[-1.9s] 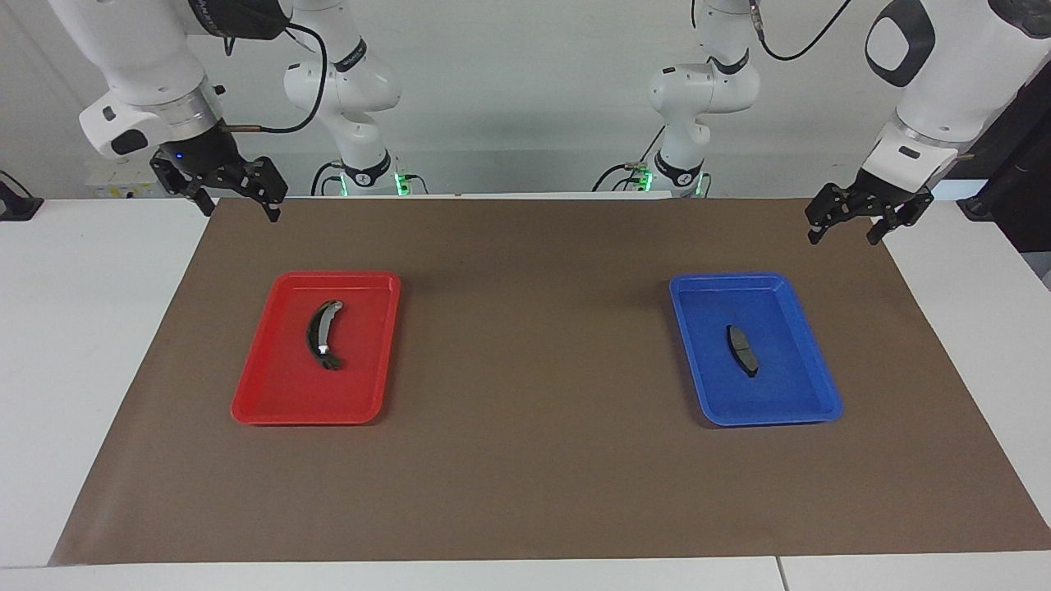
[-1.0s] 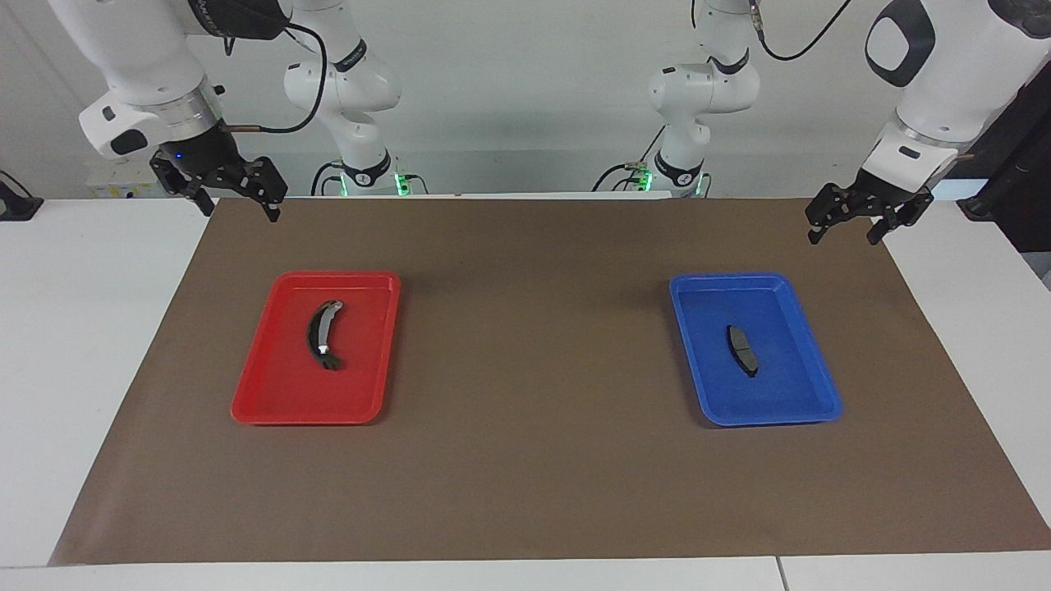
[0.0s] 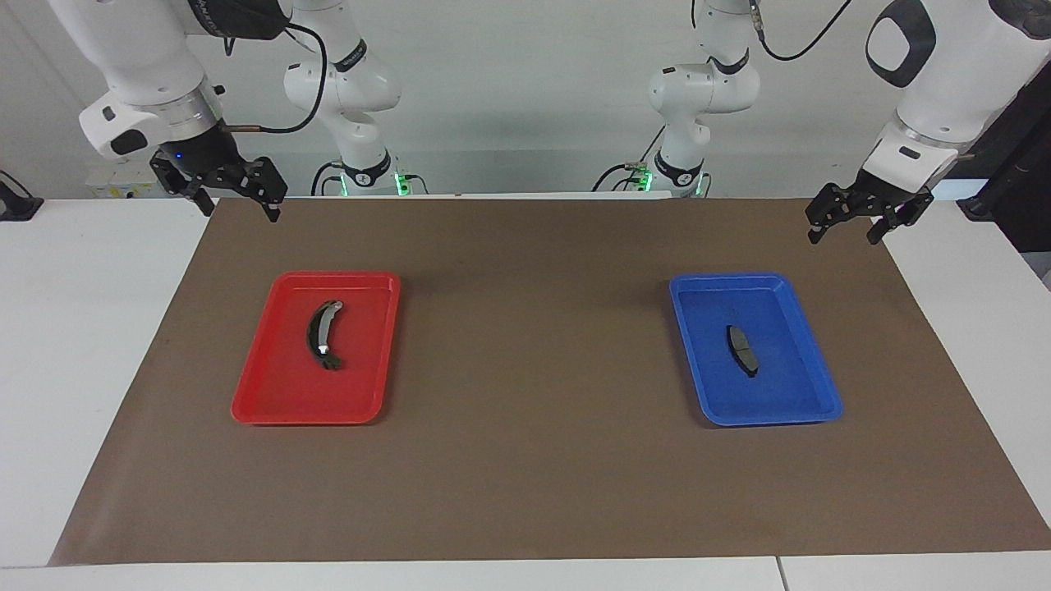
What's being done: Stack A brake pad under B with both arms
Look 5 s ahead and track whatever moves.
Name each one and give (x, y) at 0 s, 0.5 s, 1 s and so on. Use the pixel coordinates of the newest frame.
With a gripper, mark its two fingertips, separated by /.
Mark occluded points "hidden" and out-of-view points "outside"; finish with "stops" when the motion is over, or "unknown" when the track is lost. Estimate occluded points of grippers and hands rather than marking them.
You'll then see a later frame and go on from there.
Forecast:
small flat dark brake pad: (742, 350) (742, 350) (742, 350) (742, 350) (742, 350) (742, 350) (739, 343) (685, 338) (597, 332) (570, 337) (555, 340)
robot's left gripper: (821, 236)/(876, 236) (807, 248)/(862, 248) (776, 306)/(826, 307) (741, 336)/(786, 335) (729, 346)/(772, 345) (728, 351)/(764, 350) (739, 336)/(756, 336) (686, 334)/(705, 336) (585, 326)/(603, 327) (548, 335)/(566, 336) (546, 334)/(563, 336)
robot's right gripper: (210, 210)/(271, 216) (210, 210)/(271, 216) (210, 210)/(271, 216) (210, 210)/(271, 216) (210, 210)/(270, 216) (210, 210)/(270, 216) (209, 210)/(270, 216) (210, 224)/(269, 230) (253, 285)/(305, 284) (281, 326)/(328, 320) (291, 336)/(336, 327)

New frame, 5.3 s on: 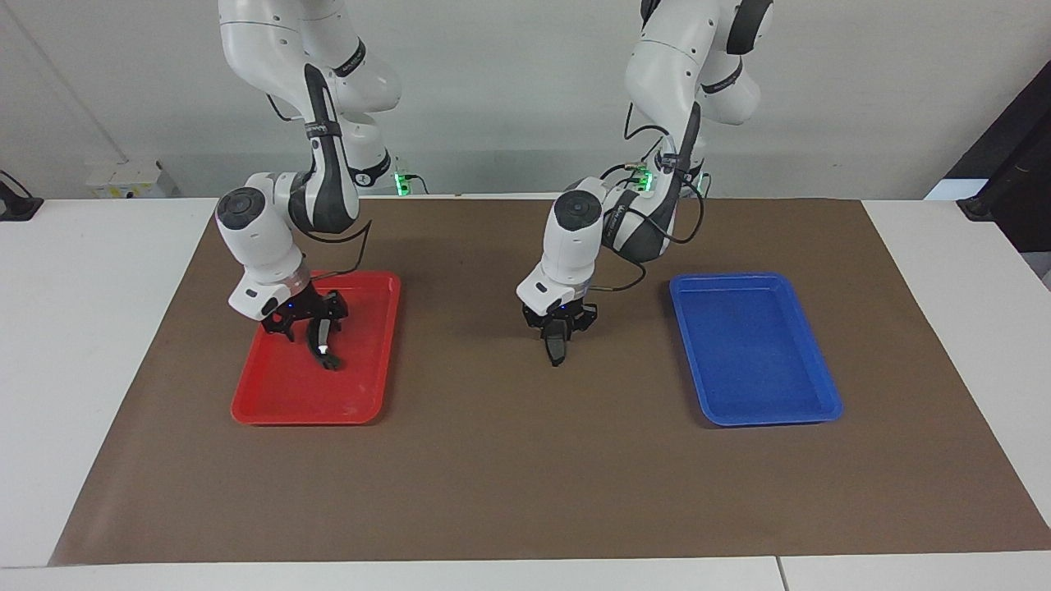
curved black and silver brake shoe: (325, 333) (324, 333) (331, 329) (422, 320) (507, 323) (541, 332) (547, 333) stops
robot's left gripper: (545, 334)/(568, 335) (597, 317)/(642, 314) (728, 292)/(777, 299) (782, 243)/(834, 247) (803, 226)/(860, 231) (802, 230)/(858, 235) (802, 230)/(858, 235) (816, 230)/(872, 233) stops
robot's right gripper: (293, 338)/(336, 329) (308, 339)/(328, 334) (311, 331)/(333, 329) (414, 311)/(436, 311) (498, 323)/(519, 324) (525, 331)/(545, 332) (529, 332)/(549, 333) (528, 335)/(548, 336) (531, 336)/(551, 336) (526, 335)/(558, 336) (505, 332)/(550, 334)

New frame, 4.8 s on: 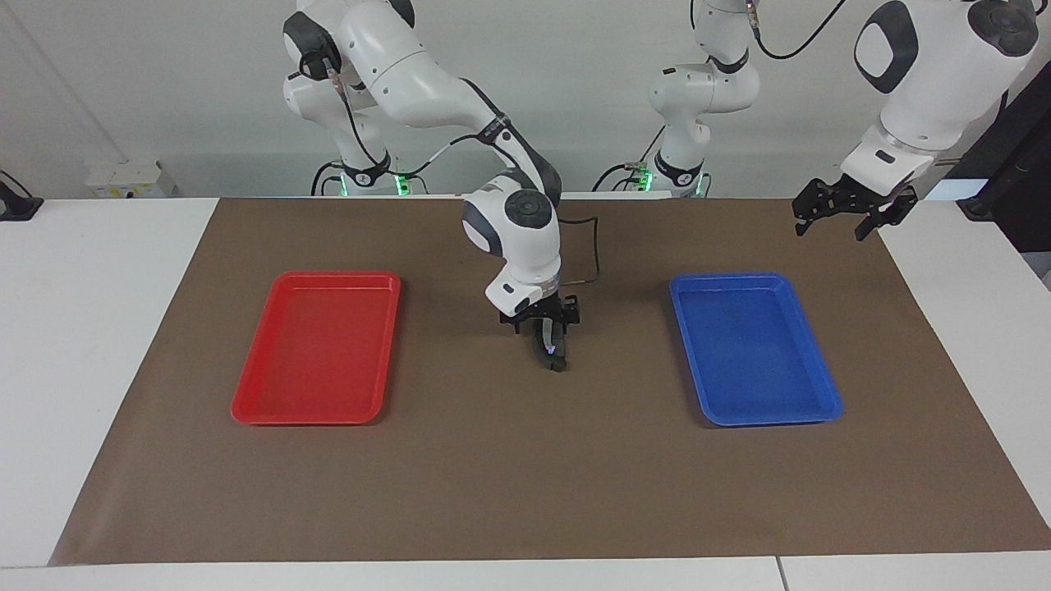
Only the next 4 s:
robot's right gripper: (518, 332)/(561, 333) (413, 325)/(464, 332) (290, 274)/(346, 286) (223, 203)/(280, 215) (208, 210)/(266, 218) (211, 212)/(268, 221) (213, 211)/(271, 219) (224, 210)/(283, 217) (234, 211)/(293, 217)

